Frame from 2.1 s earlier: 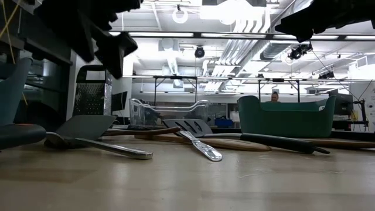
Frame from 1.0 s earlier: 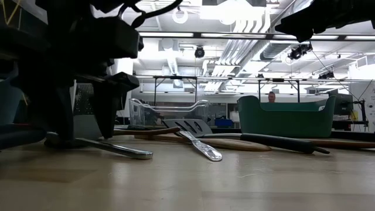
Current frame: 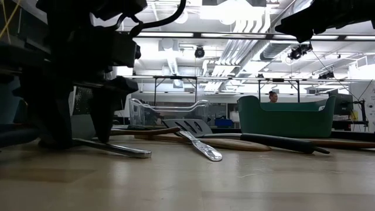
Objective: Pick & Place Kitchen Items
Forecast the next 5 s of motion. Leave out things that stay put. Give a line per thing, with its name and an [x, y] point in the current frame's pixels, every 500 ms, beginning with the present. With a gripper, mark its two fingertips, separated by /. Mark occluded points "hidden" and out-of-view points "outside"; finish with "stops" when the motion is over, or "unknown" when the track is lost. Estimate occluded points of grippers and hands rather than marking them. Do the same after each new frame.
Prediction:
silver table knife: [106, 147] [107, 147] [107, 147] [104, 147] [104, 147] [108, 141] [161, 83] [203, 41] [220, 29] [223, 24] [224, 22]
robot's left gripper: [101, 142]/[65, 147] [91, 151]/[60, 155] [80, 157]/[59, 159] [70, 158]/[64, 159] [73, 152]/[67, 153] [85, 139]/[79, 139] [160, 83]/[158, 82] [213, 39]/[213, 37] [229, 27]/[229, 25] [236, 12]/[236, 9] [236, 10]/[237, 7]

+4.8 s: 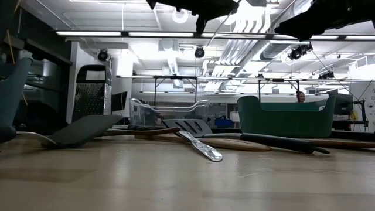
silver table knife: [224, 22] [224, 22] [224, 22] [224, 22] [224, 22] [224, 22] [224, 22] [224, 22] [224, 22] [226, 28] [237, 42]
robot's left gripper: [237, 10]/[237, 7] [236, 10]/[237, 8] [236, 10]/[237, 7] [236, 10]/[237, 8] [236, 10]/[237, 8] [236, 10]/[237, 8] [236, 10]/[237, 8] [236, 10]/[237, 8] [236, 11]/[237, 8] [235, 15]/[238, 5] [233, 20]/[237, 9]
robot's right gripper: [279, 26]/[274, 31] [276, 15]/[272, 25] [268, 21]/[266, 32] outside/[260, 10] outside/[246, 6] outside/[237, 5] outside outside outside outside [238, 10]/[238, 13]

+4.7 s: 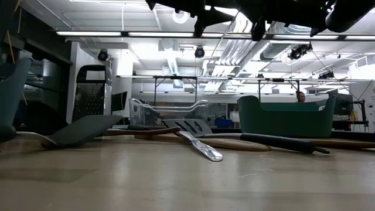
silver table knife: [227, 30] [244, 50] [261, 69] [270, 85] [270, 96] [273, 100] [275, 103] hidden hidden hidden hidden
robot's left gripper: [234, 18]/[237, 7] [233, 21]/[236, 11] [225, 23]/[228, 14] [225, 24]/[228, 15] [224, 26]/[228, 17] [224, 26]/[228, 17] [222, 29]/[226, 20] [215, 36]/[220, 27] [202, 48]/[209, 40] [205, 49]/[206, 45] [206, 83]/[199, 84]
robot's right gripper: outside/[232, 2] [242, 17]/[242, 20] [249, 43]/[249, 44] [255, 81]/[255, 81] [261, 99]/[262, 99] [265, 102]/[266, 101] [265, 102]/[266, 101] [263, 95]/[266, 94] [261, 68]/[267, 71] [265, 51]/[269, 57] [268, 53]/[273, 59]

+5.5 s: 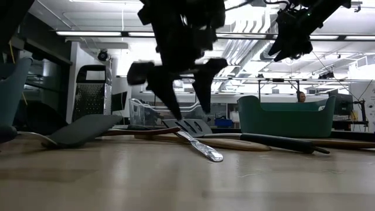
silver table knife: [200, 146] [200, 146] [200, 146] [200, 146] [199, 148] [203, 149] [210, 144] [217, 132] [231, 99] [247, 80] [250, 57]
robot's left gripper: [207, 113]/[180, 119] [204, 125]/[178, 130] [197, 130]/[173, 134] [196, 138]/[172, 142] [191, 146]/[173, 149] [183, 148]/[179, 149] [184, 148]/[180, 149] [196, 129]/[192, 130] [211, 100]/[208, 101] [227, 87]/[225, 88] [244, 61]/[244, 61]
robot's right gripper: [269, 54]/[274, 60] [269, 54]/[274, 60] [269, 54]/[274, 60] [269, 54]/[274, 60] [269, 54]/[274, 60] [269, 54]/[274, 60] [269, 54]/[274, 60] [269, 54]/[274, 60] [270, 55]/[274, 60] [273, 47]/[277, 53] [279, 34]/[282, 40]

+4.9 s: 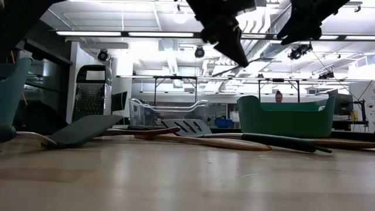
silver table knife: [251, 61] [249, 43] [246, 17] [255, 1] hidden hidden hidden hidden hidden hidden [260, 23]
robot's left gripper: [244, 65]/[244, 66] [248, 44]/[248, 44] [246, 16]/[247, 16] outside outside outside outside outside outside outside [226, 2]/outside
robot's right gripper: [277, 38]/[281, 44] [283, 13]/[286, 20] [286, 14]/[292, 19] [273, 3]/[271, 13] outside/[260, 2] outside outside outside [249, 3]/[249, 6] [253, 21]/[253, 23] [256, 44]/[256, 44]

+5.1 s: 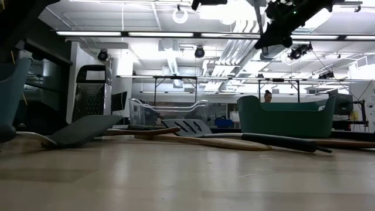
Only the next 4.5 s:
silver table knife: [260, 23] [261, 47] [272, 66] [275, 77] [279, 89] [282, 101] [287, 105] hidden hidden hidden
robot's left gripper: [226, 2]/outside [220, 11]/[223, 7] [216, 17]/[218, 13] [215, 18]/[218, 12] [219, 13]/[221, 7] [218, 12]/[220, 5] outside [238, 1]/outside [234, 6]/outside [226, 12]/[230, 5]
robot's right gripper: [256, 47]/[256, 47] [264, 67]/[264, 67] [281, 83]/[281, 83] [293, 100]/[293, 100] [301, 108]/[301, 108] [305, 111]/[305, 111] [308, 114]/[308, 114] [308, 114]/[308, 114] [306, 114]/[307, 114] [293, 99]/[297, 99]

